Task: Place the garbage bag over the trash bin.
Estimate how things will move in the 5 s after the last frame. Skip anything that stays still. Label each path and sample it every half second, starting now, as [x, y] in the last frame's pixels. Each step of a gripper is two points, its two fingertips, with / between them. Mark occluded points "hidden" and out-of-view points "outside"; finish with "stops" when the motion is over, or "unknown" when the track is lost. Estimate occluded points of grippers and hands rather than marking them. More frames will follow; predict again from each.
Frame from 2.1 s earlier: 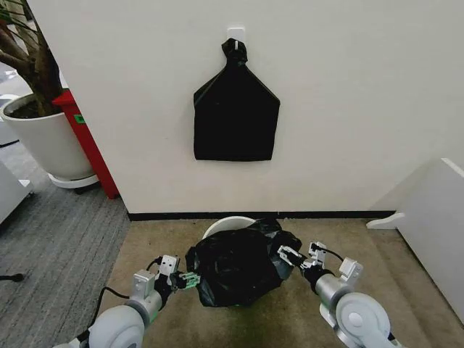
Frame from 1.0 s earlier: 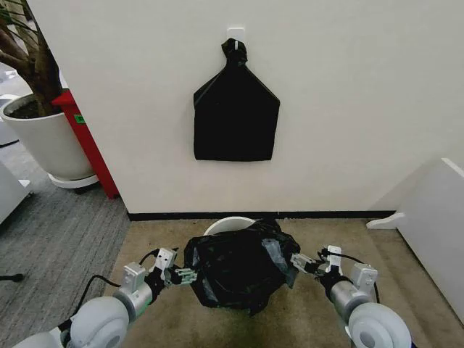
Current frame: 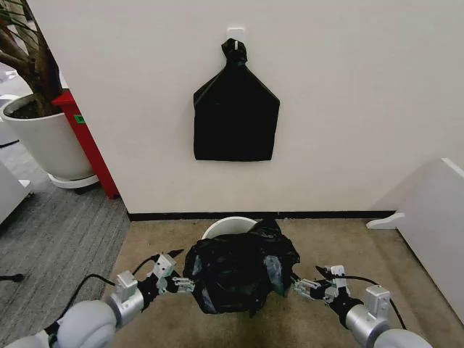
crumpled black garbage bag: [240, 268] [234, 262] [236, 269] [233, 274] [228, 276] [230, 276] [230, 276] [230, 276] [229, 275] [229, 273] [232, 272]
robot's left gripper: [182, 251]/[203, 270] [160, 237]/[180, 254] [174, 255]/[192, 278] [164, 252]/[179, 277] [161, 251]/[168, 279] [164, 251]/[168, 276] [165, 223]/[184, 239] [166, 209]/[191, 226] [157, 194]/[184, 206] [159, 199]/[185, 211] [161, 203]/[186, 215]
robot's right gripper: [313, 266]/[288, 269] [312, 267]/[287, 268] [312, 264]/[287, 265] [311, 265]/[286, 266] [306, 263]/[282, 263] [304, 262]/[280, 262] [317, 262]/[290, 264] [290, 256]/[264, 278] [283, 260]/[261, 285] [288, 233]/[265, 253] [288, 247]/[263, 268]

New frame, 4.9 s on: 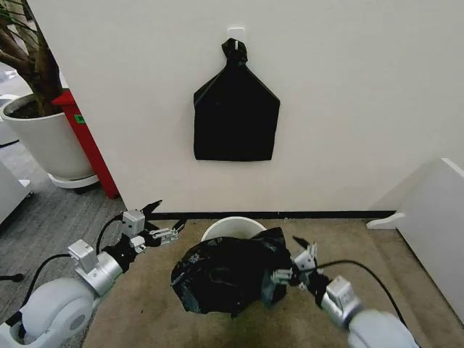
crumpled black garbage bag: [231, 271] [233, 273] [233, 273] [233, 273] [233, 273] [233, 273] [235, 266] [239, 254] [242, 246] [243, 249] [242, 252]
pale green trash bin: [236, 260] [236, 260] [236, 260] [236, 260] [236, 260] [236, 260] [240, 252] [246, 239] [258, 240] [265, 253] [264, 258]
robot's left gripper: [160, 202]/[186, 215] [155, 204]/[182, 214] [134, 206]/[165, 212] [130, 202]/[161, 208] [131, 203]/[162, 208] [136, 201]/[166, 207] [131, 194]/[162, 200] [131, 196]/[163, 201] [130, 195]/[161, 200] [136, 199]/[166, 205] [135, 204]/[165, 208]
robot's right gripper: [290, 238]/[266, 257] [290, 248]/[263, 268] [297, 193]/[275, 201] [268, 198]/[252, 211] [257, 211]/[244, 227] [253, 221]/[244, 230] [241, 228]/[239, 229] [257, 213]/[257, 214] [282, 226]/[282, 226] [294, 248]/[294, 248] [287, 258]/[287, 258]

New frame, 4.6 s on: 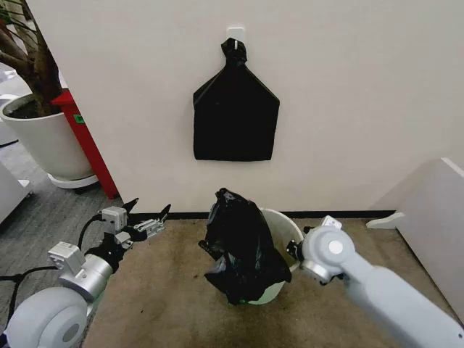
crumpled black garbage bag: [243, 249] [241, 253] [239, 257] [238, 262] [238, 262] [238, 262] [238, 262] [239, 261] [241, 260] stops
pale green trash bin: [266, 255] [264, 258] [262, 261] [260, 264] [260, 264] [260, 264] [260, 264] [261, 264] [265, 265] stops
robot's left gripper: [136, 200]/[167, 206] [134, 204]/[164, 208] [134, 205]/[165, 209] [134, 205]/[165, 210] [131, 207]/[161, 212] [120, 209]/[149, 213] [121, 211]/[150, 215] [122, 211]/[150, 215] [123, 210]/[151, 215] [127, 212]/[155, 217] [128, 212]/[156, 217]
robot's right gripper: [294, 255]/[294, 255] [285, 259]/[285, 259] [286, 264]/[286, 264] [299, 264]/[287, 255] [302, 236]/[276, 222] [247, 215]/[218, 217] [234, 224]/[206, 229] [237, 226]/[211, 232] [259, 226]/[234, 232] [254, 225]/[228, 230] [257, 234]/[230, 239]

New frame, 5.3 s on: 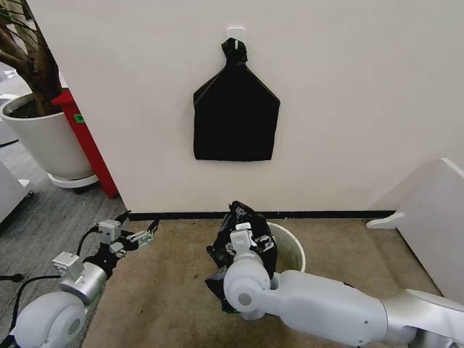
robot's left gripper: [129, 212]/[156, 218] [146, 211]/[173, 220] [181, 217]/[206, 229] [162, 208]/[188, 219] [167, 206]/[193, 217] [178, 212]/[203, 224] [205, 221]/[228, 236] [214, 231]/[238, 242] [223, 238]/[248, 244] [220, 245]/[245, 249] [224, 251]/[241, 253]
robot's right gripper: [262, 234]/[235, 239] [275, 235]/[248, 240] [284, 236]/[257, 241] [261, 231]/[232, 234] [274, 241]/[247, 245] [292, 243]/[264, 246] [300, 244]/[272, 246] [300, 245]/[271, 247] [303, 250]/[274, 251] stops

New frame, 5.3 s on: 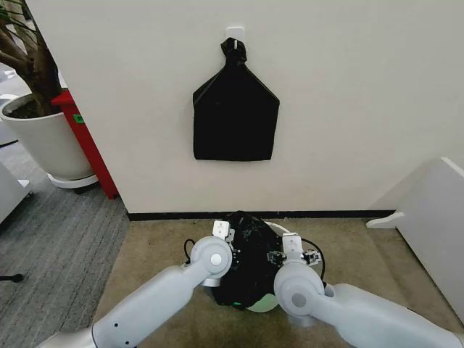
crumpled black garbage bag: [246, 260] [246, 261] [252, 236] [236, 209] [236, 215] [234, 213] [233, 214] [234, 215] [230, 215] [224, 214] [226, 211]
pale green trash bin: [265, 266] [263, 266] [271, 239] [254, 202] [257, 218] [255, 215] [254, 215] [253, 221] [248, 221] [240, 217] [241, 214]
robot's left gripper: [227, 253]/[237, 254] [232, 251]/[232, 252] [237, 230]/[237, 230] [221, 199]/[221, 198] [222, 199]/[223, 199] [219, 194]/[220, 194] [219, 194]/[219, 194] [216, 199]/[216, 199] [211, 203]/[212, 203] [203, 199]/[203, 199] [210, 193]/[210, 193]
robot's right gripper: [305, 250]/[275, 251] [309, 238]/[278, 238] [314, 212]/[282, 211] [280, 178]/[249, 184] [253, 158]/[223, 178] [237, 166]/[222, 176] [236, 170]/[235, 170] [262, 153]/[262, 153] [289, 153]/[289, 153] [252, 187]/[236, 191] [256, 183]/[225, 187]

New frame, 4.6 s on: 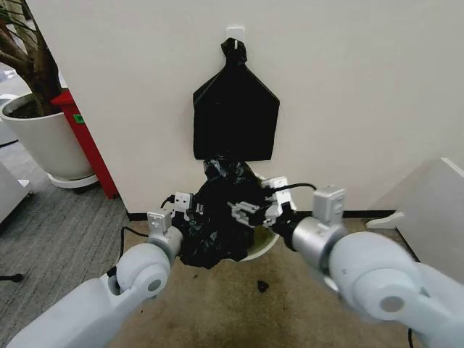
crumpled black garbage bag: [223, 214] [227, 210] [230, 207] [231, 205] [232, 204] [232, 205] [233, 205] [234, 206] [237, 210] [238, 214] [236, 216]
pale green trash bin: [239, 216] [242, 213] [244, 210] [244, 207] [246, 207] [247, 207] [247, 207] [248, 209] [250, 216] [249, 219] [246, 220]
robot's left gripper: [203, 196]/[204, 196] [211, 193]/[212, 193] [214, 189]/[214, 189] [213, 187]/[214, 188] [214, 189]/[214, 189] [215, 189]/[215, 189] [217, 188]/[217, 188] [217, 187]/[218, 188] [220, 192]/[220, 192] [215, 193]/[216, 194] [212, 194]/[212, 194]
robot's right gripper: [248, 192]/[227, 197] [254, 179]/[222, 182] [256, 174]/[228, 171] [255, 173]/[245, 172] [265, 179]/[265, 179] [261, 172]/[261, 172] [259, 160]/[242, 163] [262, 164]/[240, 164] [262, 158]/[258, 158] [287, 168]/[287, 168] [309, 184]/[293, 182]

